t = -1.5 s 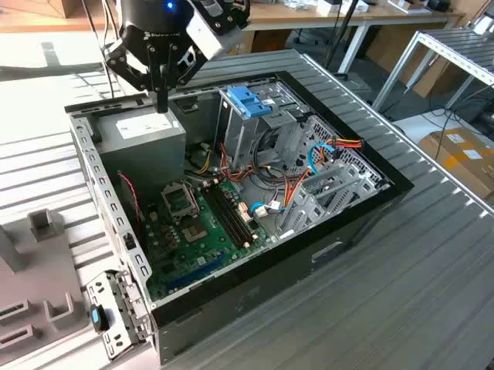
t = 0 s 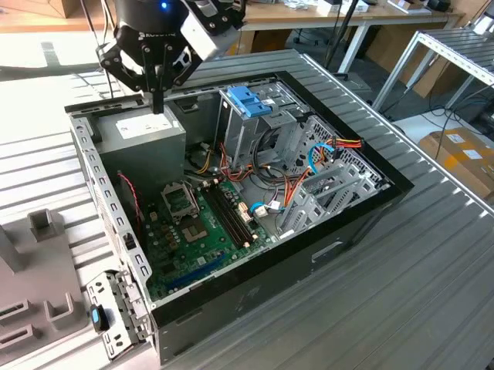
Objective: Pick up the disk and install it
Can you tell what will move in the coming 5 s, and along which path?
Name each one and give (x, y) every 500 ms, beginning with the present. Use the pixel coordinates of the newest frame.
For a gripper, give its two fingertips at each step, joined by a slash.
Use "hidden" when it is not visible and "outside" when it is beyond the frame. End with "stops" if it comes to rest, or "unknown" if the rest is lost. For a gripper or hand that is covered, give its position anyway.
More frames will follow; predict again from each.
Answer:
gripper: (162, 113)/(162, 113) (160, 114)/(159, 114) (157, 114)/(156, 114) (154, 115)/(154, 115) (152, 116)/(152, 116) (149, 116)/(149, 116) (147, 117)/(146, 117) (144, 117)/(143, 118) (140, 118)/(139, 118) (135, 119)/(135, 119) (130, 121)/(129, 121)

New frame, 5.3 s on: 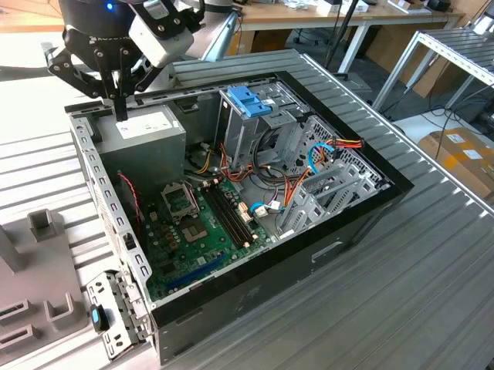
gripper: (128, 121)/(128, 121) (126, 122)/(125, 122) (122, 122)/(122, 122) (119, 123)/(118, 123) (115, 124)/(115, 124) (110, 125)/(109, 125) (105, 126)/(105, 126) (101, 127)/(101, 127) (97, 128)/(96, 128) (91, 129)/(91, 130) (87, 130)/(86, 131)

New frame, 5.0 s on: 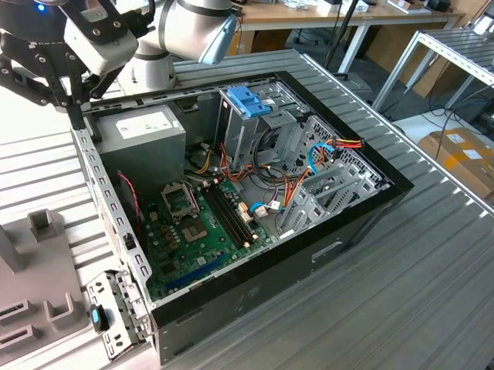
gripper: (87, 130)/(86, 131) (83, 132)/(82, 132) (77, 133)/(77, 133) (73, 134)/(72, 134) (67, 135)/(67, 135) (63, 136)/(63, 136) (57, 137)/(57, 137) (53, 138)/(52, 139) (48, 139)/(48, 140) (41, 141)/(40, 141) (35, 143)/(34, 143)

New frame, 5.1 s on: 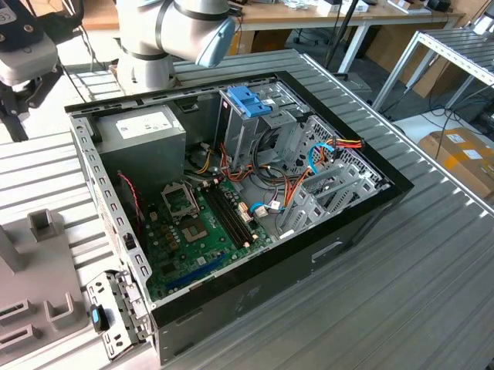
gripper: (34, 143)/(33, 143) (28, 144)/(27, 144) (22, 145)/(22, 145) (16, 147)/(15, 147) (10, 148)/(9, 148) (3, 150)/(2, 150) outside outside outside outside outside

